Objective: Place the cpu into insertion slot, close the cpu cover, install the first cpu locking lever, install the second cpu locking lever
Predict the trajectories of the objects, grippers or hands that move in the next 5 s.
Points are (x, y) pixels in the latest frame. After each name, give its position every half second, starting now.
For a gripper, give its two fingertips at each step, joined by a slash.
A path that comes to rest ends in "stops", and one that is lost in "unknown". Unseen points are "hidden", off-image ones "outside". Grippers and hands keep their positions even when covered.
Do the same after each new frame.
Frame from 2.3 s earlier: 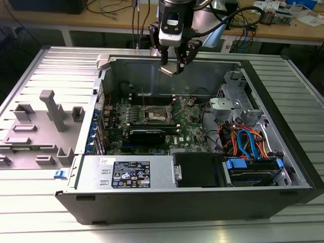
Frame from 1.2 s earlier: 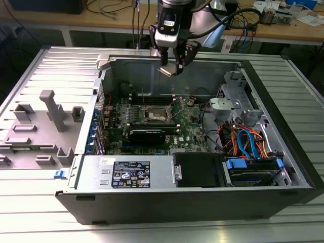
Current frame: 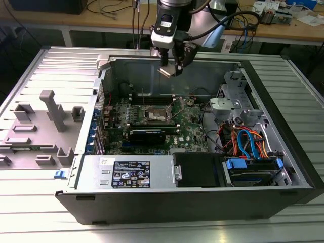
silver CPU chip: (168, 70) (168, 70) (168, 71) (167, 72) (167, 73) (166, 74) (166, 74) stops
gripper: (177, 75)/(165, 67) (176, 76)/(166, 68) (176, 77)/(166, 68) (176, 78)/(167, 69) (174, 79)/(165, 70) (173, 79)/(164, 70) (173, 81)/(165, 71) stops

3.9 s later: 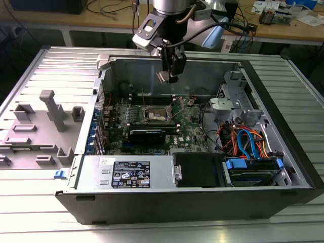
silver CPU chip: (166, 76) (166, 76) (166, 76) (166, 76) (166, 76) (166, 77) (166, 78) (165, 82) (164, 85) stops
gripper: (172, 82)/(166, 72) (172, 82)/(166, 72) (172, 82)/(166, 72) (172, 82)/(166, 72) (172, 83)/(167, 73) (171, 83)/(167, 73) (171, 85)/(167, 75) (169, 88)/(166, 78) (168, 91)/(165, 81) stops

